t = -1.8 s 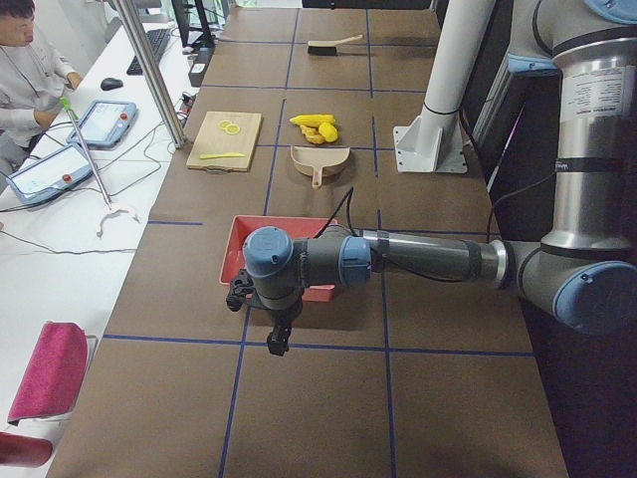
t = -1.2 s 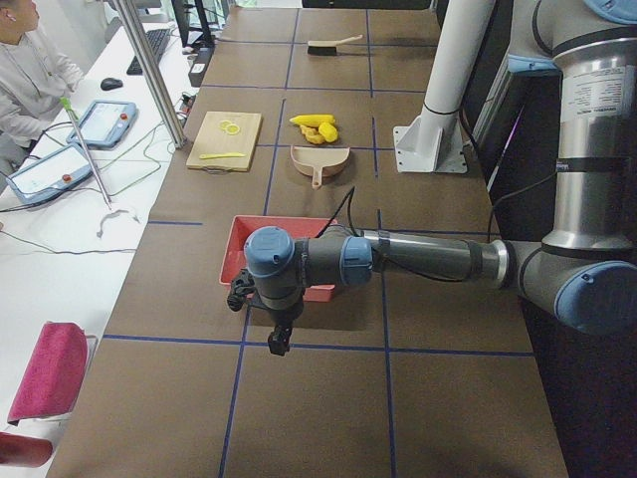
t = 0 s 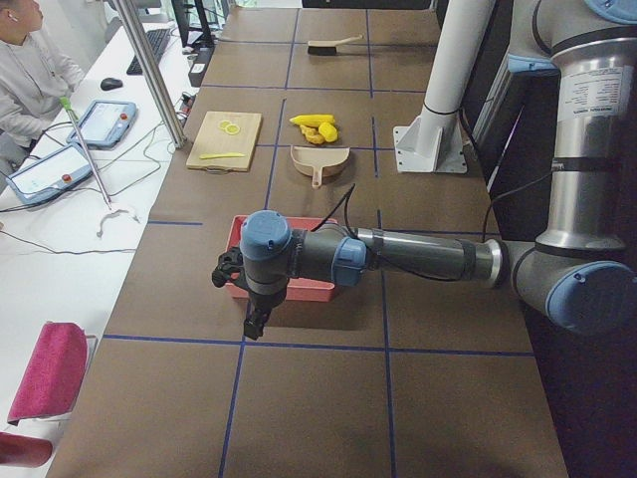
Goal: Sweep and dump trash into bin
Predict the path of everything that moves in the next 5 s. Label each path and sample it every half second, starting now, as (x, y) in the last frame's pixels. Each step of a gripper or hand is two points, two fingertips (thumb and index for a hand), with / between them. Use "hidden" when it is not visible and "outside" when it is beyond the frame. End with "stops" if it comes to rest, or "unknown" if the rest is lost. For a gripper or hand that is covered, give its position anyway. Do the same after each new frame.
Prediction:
wooden hand brush: (329, 46) (329, 46) (329, 46) (329, 46) (329, 46) (329, 45) (325, 46) (318, 47) (314, 49) stops
robot's left gripper: (259, 333)/(278, 301) (258, 332)/(277, 300) (254, 330)/(275, 299) (255, 331)/(275, 300) (256, 332)/(276, 301) (256, 332)/(276, 301) (253, 327)/(273, 296) (235, 287)/(261, 261) (242, 224)/(270, 210) (259, 173)/(286, 165) (287, 160)/(313, 155)
robot's right gripper: (328, 9)/(328, 2) (328, 16)/(327, 10) (335, 31)/(335, 23) (338, 45)/(337, 37) (341, 51)/(341, 44) (341, 51)/(341, 49) (339, 51)/(338, 48) (332, 50)/(331, 47) (326, 56)/(326, 53) stops

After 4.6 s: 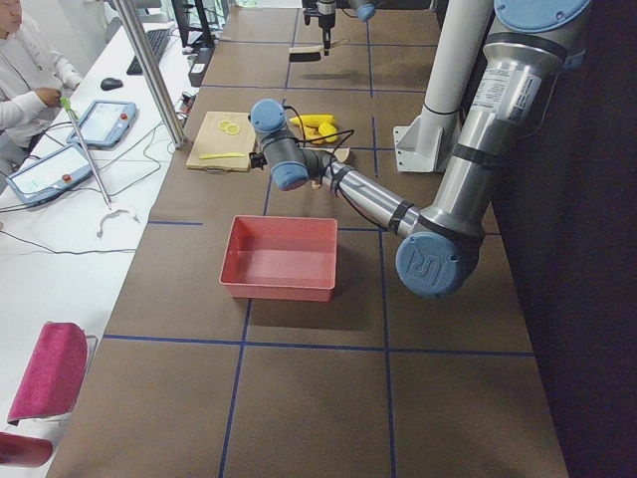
beige dustpan: (320, 162) (320, 162) (320, 162) (320, 162) (320, 162) (320, 162) (319, 162) (314, 159) (308, 156) (302, 153) (307, 155)
hand on the left: (58, 93)/(62, 99) (50, 93)/(50, 102) (42, 94)/(39, 106) (32, 94)/(26, 107) (21, 94)/(15, 106) (22, 95)/(17, 108) stops
robot's left gripper: (263, 169)/(290, 161) (290, 159)/(315, 155) (303, 162)/(328, 159) (307, 168)/(332, 166) (310, 175)/(333, 173) (313, 180)/(336, 178) (314, 182)/(334, 181) (318, 178)/(328, 178) (308, 173)/(316, 172) (300, 171)/(309, 171) (307, 173)/(316, 172)

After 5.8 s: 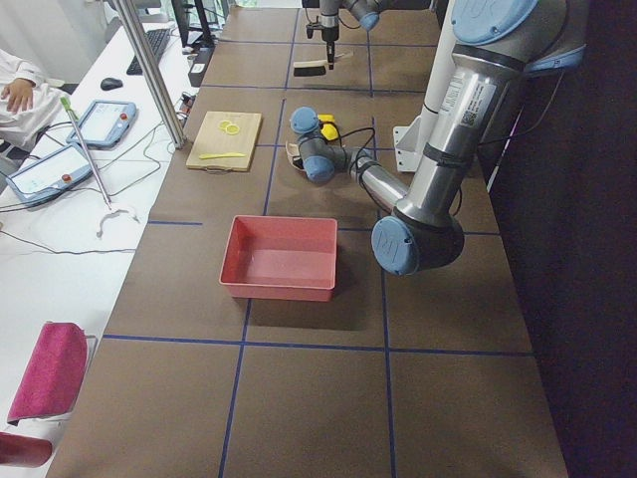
wooden hand brush: (317, 66) (328, 84) (335, 98) (337, 103) (338, 109) (338, 113) (338, 117) (338, 121) (339, 127) (340, 133) (341, 136)
yellow toy corn cob: (313, 119) (313, 119) (312, 120) (312, 120) (311, 121) (310, 126) (309, 130) (308, 135) (307, 137) stops
hand on the left: (32, 98)/(26, 111) (41, 102)/(35, 115) (47, 105)/(41, 117) stops
hand on the right: (7, 92)/(2, 99) (17, 95)/(12, 103) stops
robot's right gripper: (331, 70)/(331, 68) (340, 91)/(341, 89) (350, 104)/(350, 102) (352, 109)/(352, 107) (350, 115)/(351, 112) (349, 121)/(349, 118) (349, 124)/(349, 121) (349, 129)/(349, 127) (349, 134)/(349, 132) (350, 140)/(349, 138) (351, 144)/(350, 141)

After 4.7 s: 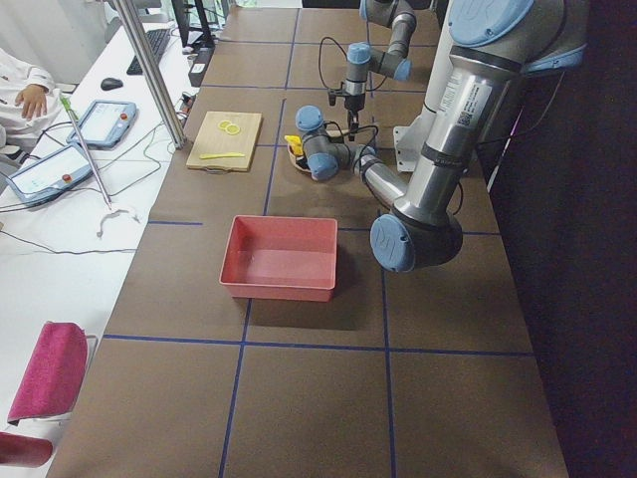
wooden hand brush: (340, 135) (342, 137) (342, 135) (340, 129) (337, 122) (332, 117) (325, 114) stops
beige dustpan: (317, 159) (317, 159) (317, 159) (317, 158) (317, 157) (313, 155) (306, 152) (294, 152) (275, 162) (261, 189) (247, 216)
yellow toy corn cob: (306, 141) (306, 141) (306, 141) (306, 139) (306, 138) (302, 136) (294, 134) (281, 134) (261, 143) (244, 168) (228, 193)
yellow lemon-shaped toy: hidden hidden hidden hidden hidden hidden hidden (316, 146) (303, 150) hidden hidden
toy ginger root: (300, 150) (300, 150) (300, 150) (300, 149) (300, 148) (297, 147) (289, 146) (277, 148) (257, 159) (242, 187) (227, 214)
robot's left gripper: (314, 172)/(322, 172) (314, 172)/(322, 172) (314, 173)/(322, 172) (314, 173)/(322, 173) (314, 172)/(322, 171) (314, 165)/(322, 164) (310, 166)/(318, 165) (294, 172)/(304, 171) (280, 183)/(290, 180) (263, 215)/(273, 213) (247, 239)/(258, 237)
robot's right gripper: (350, 142)/(350, 139) (351, 144)/(350, 141) (353, 140)/(352, 137) (354, 136)/(353, 132) (351, 129)/(351, 125) (338, 121)/(338, 117) stops

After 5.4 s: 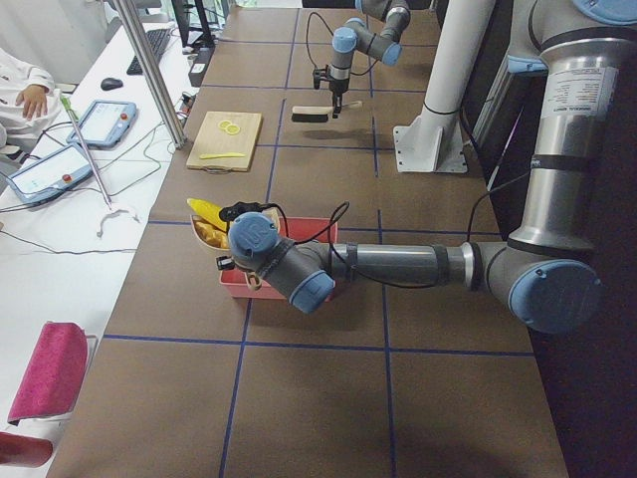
beige dustpan: (236, 239) (241, 252) (245, 264) (248, 274) (244, 272) (243, 271) (245, 271) (244, 271) (244, 271) (233, 240) (228, 210)
yellow toy corn cob: (214, 214) hidden hidden hidden hidden (297, 241) stops
yellow lemon-shaped toy: hidden hidden hidden (290, 248) (280, 252) (275, 256) (279, 258) (283, 256) stops
toy ginger root: (214, 236) hidden hidden hidden hidden hidden hidden hidden (265, 260) stops
robot's left gripper: (241, 265)/(254, 263) (240, 284)/(252, 282) (247, 297)/(259, 296) (244, 299)/(256, 299) (241, 292)/(253, 291) (237, 289)/(250, 289) (234, 288)/(246, 289) (232, 288)/(245, 289) (232, 290)/(245, 290) (233, 268)/(246, 266) (239, 227)/(251, 223)

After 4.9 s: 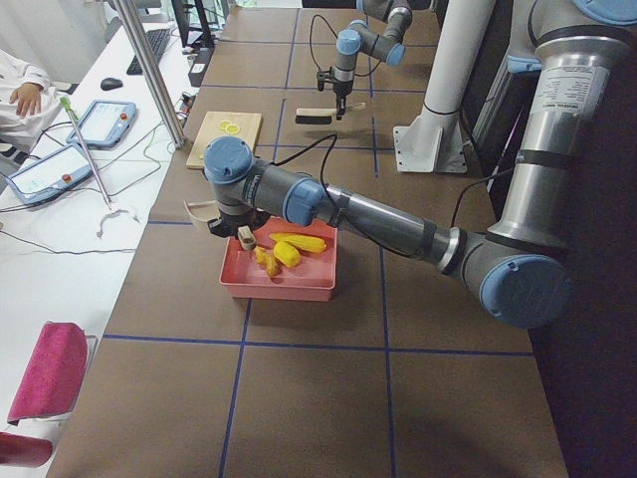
beige dustpan: (224, 217) (240, 191) (264, 174) (293, 164) (313, 158) (318, 161) (324, 163) stops
hand on the left: (40, 103)/(33, 116) (40, 103)/(33, 116) (40, 103)/(33, 116) (40, 103)/(33, 116) (40, 103)/(33, 116) (40, 103)/(33, 116) (40, 103)/(33, 116) (40, 103)/(33, 116) (39, 101)/(32, 113) (35, 95)/(28, 105) (20, 72)/(17, 77)
robot's left gripper: (237, 239)/(249, 235) (253, 201)/(264, 197) (283, 182)/(293, 180) (303, 179)/(312, 178) (313, 179)/(321, 178) (320, 179)/(329, 178) (321, 177)/(329, 176) (316, 177)/(331, 176) (309, 168)/(333, 167) (286, 161)/(311, 157) (251, 184)/(277, 176)

